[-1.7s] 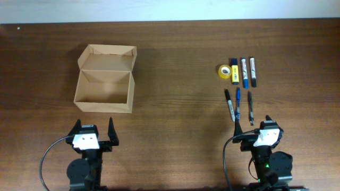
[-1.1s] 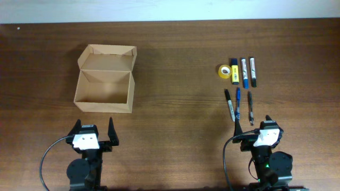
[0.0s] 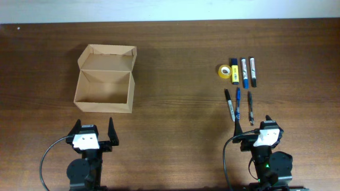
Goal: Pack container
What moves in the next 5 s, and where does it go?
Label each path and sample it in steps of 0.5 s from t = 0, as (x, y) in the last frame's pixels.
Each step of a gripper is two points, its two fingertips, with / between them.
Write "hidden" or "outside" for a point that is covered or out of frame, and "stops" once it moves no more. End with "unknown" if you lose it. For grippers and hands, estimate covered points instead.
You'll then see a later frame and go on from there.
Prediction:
open cardboard box: (106, 79) (106, 79) (106, 79) (106, 79) (106, 79) (106, 79) (106, 79) (106, 79) (106, 79) (107, 78) (138, 62)
robot's left gripper: (81, 121)/(110, 119) (79, 120)/(108, 117) (80, 115)/(111, 114) (70, 67)/(103, 66) (92, 57)/(119, 57) (102, 70)/(127, 70) (107, 79)/(133, 80) (119, 80)/(145, 83) (122, 87)/(139, 86) (132, 92)/(132, 92) (162, 63)/(162, 63)
robot's right gripper: (237, 119)/(265, 117) (237, 119)/(265, 117) (236, 119)/(263, 117) (244, 104)/(275, 103) (239, 97)/(269, 96) (236, 96)/(265, 97) (267, 94)/(296, 103) (305, 101)/(330, 120) (304, 101)/(329, 121) stops

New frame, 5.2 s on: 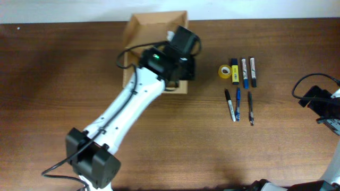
open cardboard box: (156, 53) (169, 72) stops
robot's left gripper: (184, 69)/(185, 69) (198, 92)/(198, 92) (188, 82)/(198, 82) (187, 69)/(208, 70) (173, 40)/(200, 42) (79, 34)/(105, 27) (52, 44)/(80, 30) stops
robot's right gripper: (302, 102)/(326, 122) (299, 103)/(323, 123) (297, 101)/(320, 121) (297, 101)/(320, 121) (297, 101)/(320, 121) (299, 99)/(322, 119) (291, 91)/(309, 104) (233, 80)/(250, 84) (216, 65)/(233, 65) (213, 65)/(230, 64) (210, 73)/(226, 73)

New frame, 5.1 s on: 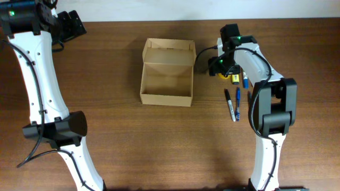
yellow tape roll: (225, 72) (224, 73) (224, 68) (225, 48) hidden (167, 85) (166, 87) (165, 89) stops
robot's right gripper: (210, 73)/(225, 73) (211, 75)/(224, 74) (218, 74)/(219, 74) (222, 44)/(223, 44) (185, 53)/(185, 53) (166, 82)/(166, 82) (162, 87)/(162, 87) (161, 86)/(169, 79) (222, 29)/(239, 24) (249, 62)/(263, 63) (230, 73)/(243, 73)

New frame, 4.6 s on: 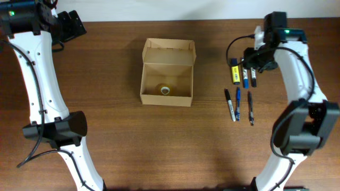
yellow highlighter with dark cap: (235, 71) (235, 71) (235, 71) (235, 72) (235, 74) (237, 38) (206, 56) (175, 74) (164, 85) stops
robot's right gripper: (242, 66)/(255, 67) (229, 75)/(242, 75) (228, 75)/(241, 75) (231, 77)/(238, 77) (235, 79)/(236, 80) (233, 44)/(235, 44) (170, 62)/(171, 61) (169, 82)/(170, 80) (170, 89)/(171, 86) (172, 81)/(175, 75) (261, 30)/(269, 28)

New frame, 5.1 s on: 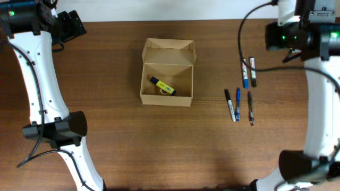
white marker with blue cap: (244, 73) (244, 73) (244, 73) (244, 73) (244, 73) (244, 75) (239, 44) (177, 30) (174, 65) (173, 86) (174, 86)
robot's right gripper: (267, 36)/(274, 35) (246, 68)/(251, 68) (241, 73)/(250, 73) (239, 75)/(249, 75) (239, 76)/(248, 77) (244, 79)/(244, 79) (241, 39)/(241, 39) (174, 52)/(174, 52) (172, 79)/(172, 79) (174, 91)/(176, 86) (172, 54)/(176, 49)

